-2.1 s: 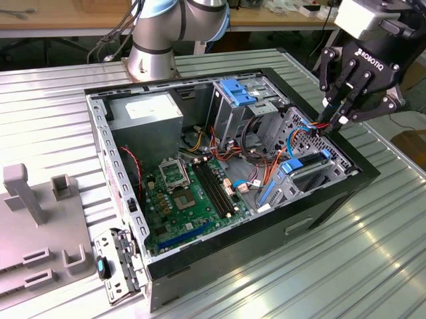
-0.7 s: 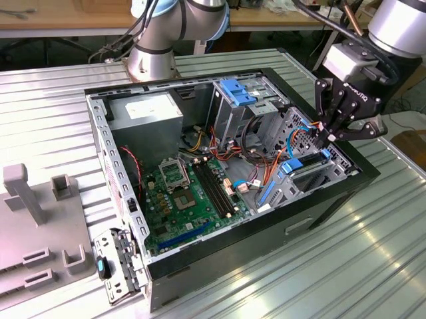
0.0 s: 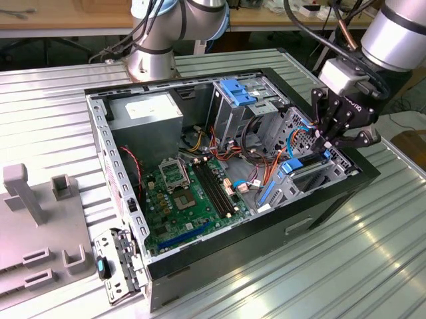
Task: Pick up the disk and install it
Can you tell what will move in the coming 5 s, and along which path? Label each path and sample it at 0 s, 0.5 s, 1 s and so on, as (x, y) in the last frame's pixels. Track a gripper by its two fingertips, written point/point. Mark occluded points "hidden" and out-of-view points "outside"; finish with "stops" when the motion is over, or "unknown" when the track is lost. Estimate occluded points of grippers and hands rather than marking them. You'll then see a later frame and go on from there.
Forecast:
gripper: (320, 148)/(320, 148) (317, 152)/(317, 152) (314, 157)/(314, 157) (313, 158)/(313, 158) (312, 160)/(312, 160) (316, 155)/(316, 155) (316, 154)/(316, 155) (316, 154)/(316, 154) (320, 148)/(321, 148) (323, 144)/(324, 144) (327, 143)/(328, 143)

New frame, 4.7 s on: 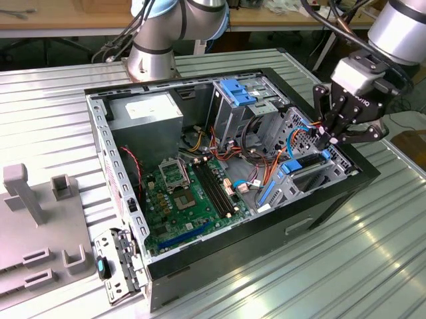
gripper: (324, 144)/(324, 144) (331, 140)/(331, 141) (332, 138)/(332, 138) (332, 136)/(332, 136) (330, 133)/(330, 133) (328, 132)/(329, 132) (327, 129)/(328, 129) (327, 124)/(327, 124) stops

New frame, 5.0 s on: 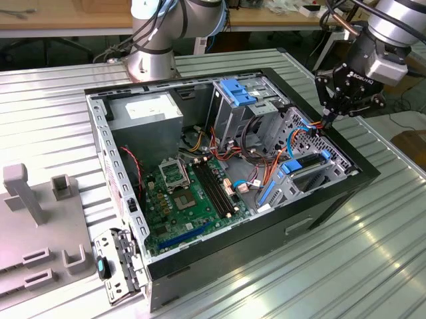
gripper: (326, 122)/(326, 122) (326, 121)/(326, 122) (326, 121)/(326, 122) (326, 121)/(326, 121) (328, 121)/(328, 121) (329, 121)/(329, 121) (329, 120)/(329, 120) (329, 120)/(330, 120) (331, 120)/(331, 120) (327, 120)/(335, 119) (324, 118)/(332, 117)

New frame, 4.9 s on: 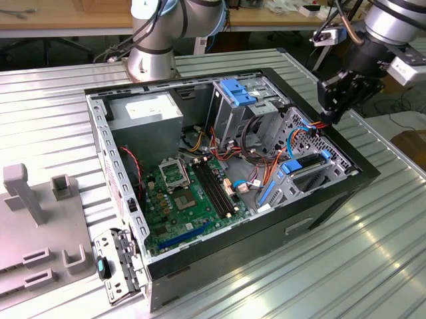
gripper: (325, 119)/(333, 118) (324, 118)/(332, 116) (326, 120)/(335, 118) (327, 120)/(335, 119) (329, 120)/(333, 119) (329, 119)/(332, 119) (333, 114)/(336, 113) (335, 113)/(338, 113) (336, 114)/(339, 113) (335, 115)/(338, 115) (332, 116)/(336, 117)

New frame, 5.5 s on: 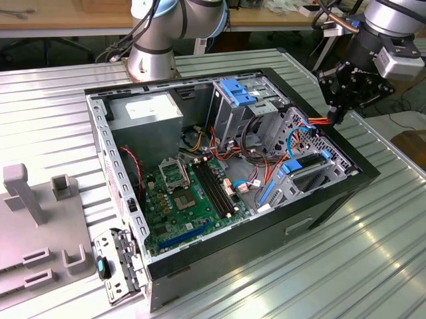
gripper: (333, 117)/(336, 118) (333, 118)/(337, 119) (334, 119)/(337, 120) (335, 119)/(338, 120) (335, 120)/(338, 121) (335, 121)/(339, 122) (335, 121)/(339, 123) (335, 122)/(339, 124) (332, 123)/(335, 125) (327, 125)/(330, 127) (326, 126)/(329, 127)

